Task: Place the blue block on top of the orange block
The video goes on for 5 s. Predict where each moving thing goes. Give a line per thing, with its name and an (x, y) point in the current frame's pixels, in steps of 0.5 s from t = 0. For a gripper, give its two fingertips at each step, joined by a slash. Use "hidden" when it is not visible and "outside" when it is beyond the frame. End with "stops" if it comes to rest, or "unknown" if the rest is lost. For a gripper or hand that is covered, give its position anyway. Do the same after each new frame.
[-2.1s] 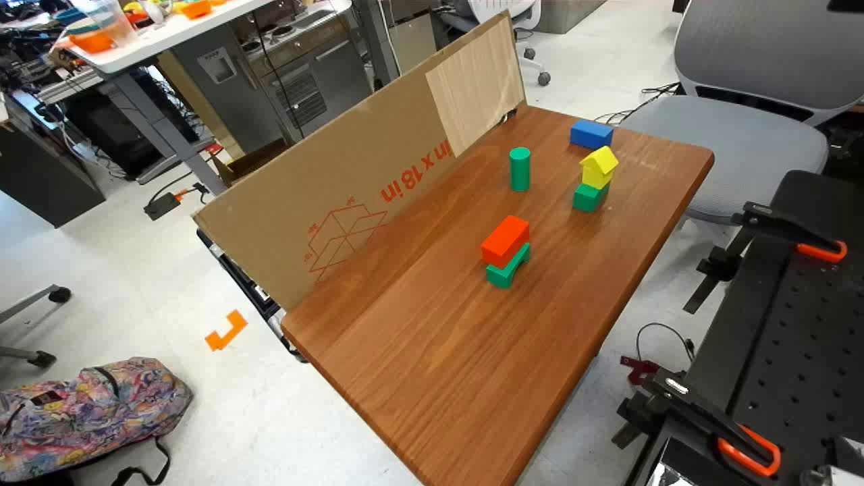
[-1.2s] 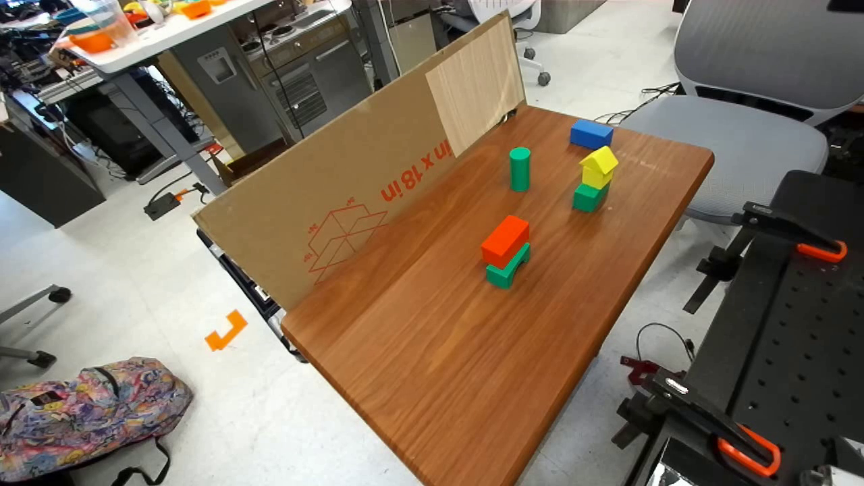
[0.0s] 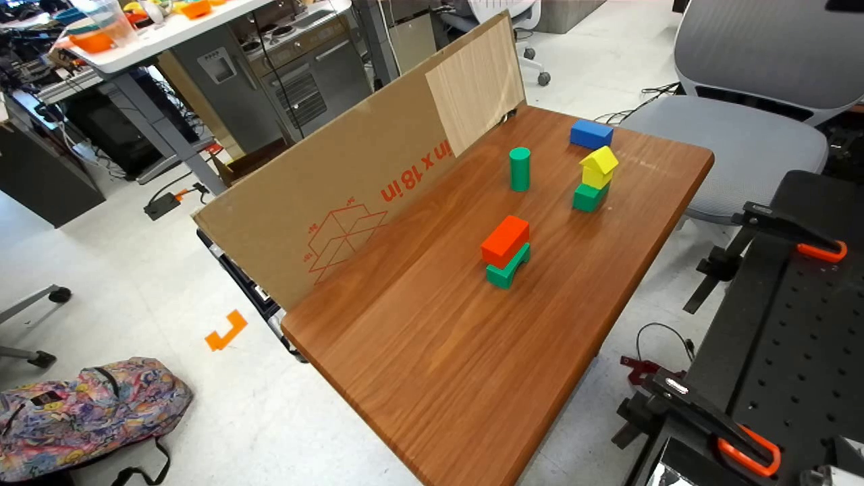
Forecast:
blue rectangular block: (591, 135) (591, 135) (591, 135) (591, 135) (591, 135) (591, 135) (591, 135) (587, 134) (563, 128) (503, 115) (491, 130)
gripper: outside/(854, 8) (784, 5)/(752, 33) (716, 48)/(680, 73) (660, 71)/(626, 97) (622, 92)/(592, 118) (610, 108)/(584, 135) (602, 125)/(581, 150) (592, 133)/(584, 143) (567, 128)/(561, 138) (496, 112)/(497, 122) (479, 142)/(487, 153)

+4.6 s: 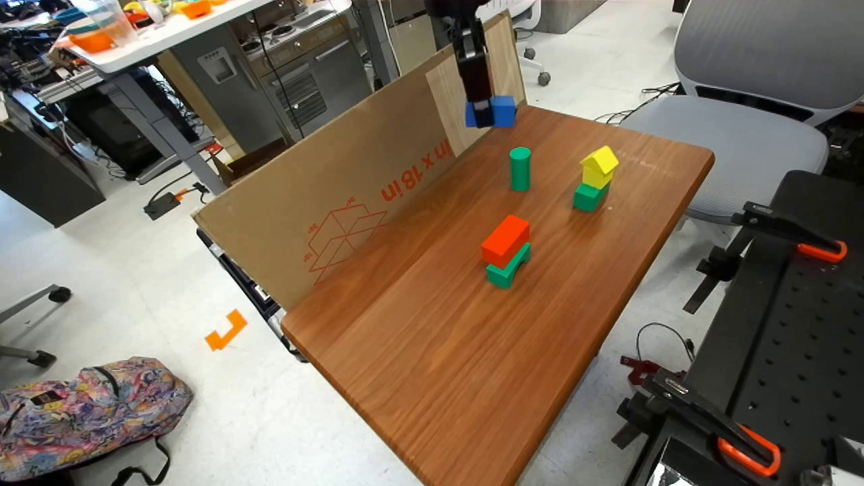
blue rectangular block: (490, 112) (492, 134) (493, 156) (495, 180) (502, 209) (503, 214) (504, 218) (506, 222) stops
gripper: (486, 113)/(488, 124) (480, 148)/(489, 159) (482, 162)/(492, 174) (487, 179)/(500, 191) (492, 206)/(509, 218) (491, 212)/(509, 223) (485, 213)/(504, 223) (494, 220)/(514, 230) (494, 219)/(521, 233) (477, 191)/(529, 225) (495, 84)/(528, 123)

